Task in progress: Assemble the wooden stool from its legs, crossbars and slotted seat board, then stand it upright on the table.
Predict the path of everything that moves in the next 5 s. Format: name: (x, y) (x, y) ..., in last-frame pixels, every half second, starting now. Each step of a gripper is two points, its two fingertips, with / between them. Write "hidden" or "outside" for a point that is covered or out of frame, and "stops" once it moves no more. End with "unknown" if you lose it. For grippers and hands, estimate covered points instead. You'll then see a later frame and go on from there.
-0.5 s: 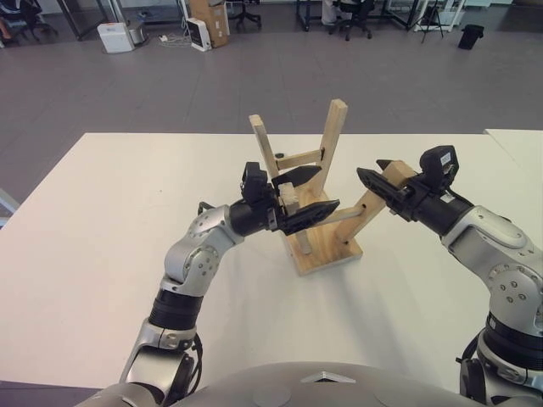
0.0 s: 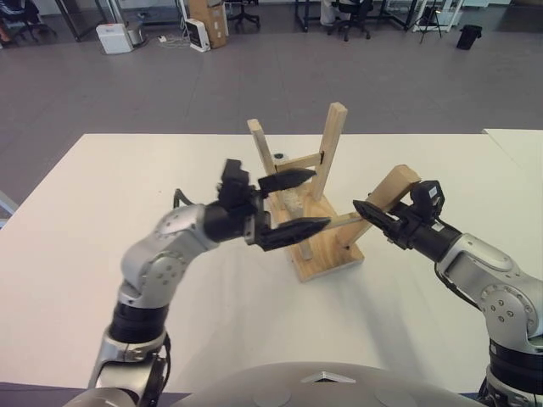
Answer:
wooden stool: (325, 206) (314, 213) (304, 220) (307, 208) (300, 210) (300, 218) (301, 222) (303, 219) (311, 206) (307, 198) (285, 212)
left gripper: (331, 220)/(316, 173) (272, 188)/(255, 154) (213, 155)/(194, 136) (237, 211)/(214, 198) (241, 228)/(225, 202) (240, 252)/(226, 220) (234, 270)/(221, 238) (238, 273)/(225, 241) (244, 258)/(229, 231) (243, 244)/(228, 218) (241, 256)/(223, 231)
right gripper: (353, 201)/(378, 193) (352, 191)/(370, 177) (350, 181)/(362, 161) (424, 135)/(444, 125) (371, 214)/(388, 198) (352, 250)/(367, 232) (356, 257)/(371, 243) (359, 265)/(369, 250) (373, 253)/(383, 237) (379, 234)/(392, 218) (365, 237)/(381, 218)

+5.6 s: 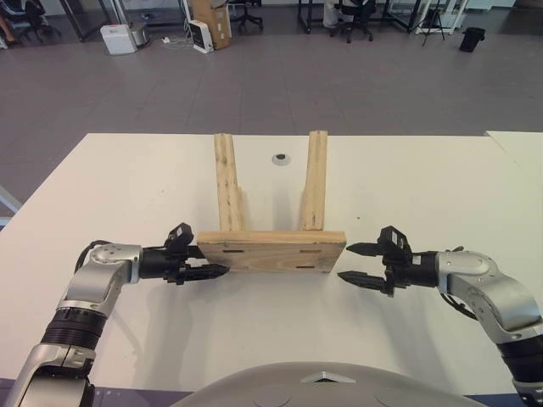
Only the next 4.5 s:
wooden stool: (271, 216) (273, 217) (287, 222) (290, 213) (303, 170) (310, 155) (300, 155) (294, 155) stops
left gripper: (230, 269)/(219, 252) (227, 266)/(222, 254) (229, 257)/(224, 248) (230, 217)/(224, 218) (263, 166)/(256, 174) (273, 132)/(267, 148) (240, 134)/(237, 147) (210, 154)/(198, 162) (207, 164)/(189, 170) (214, 167)/(193, 170)
right gripper: (337, 274)/(345, 248) (324, 265)/(332, 250) (346, 262)/(353, 251) (362, 229)/(369, 226) (368, 158)/(371, 168) (363, 134)/(369, 155) (375, 152)/(382, 174) (394, 179)/(397, 192) (398, 194)/(398, 202) (395, 200)/(395, 209)

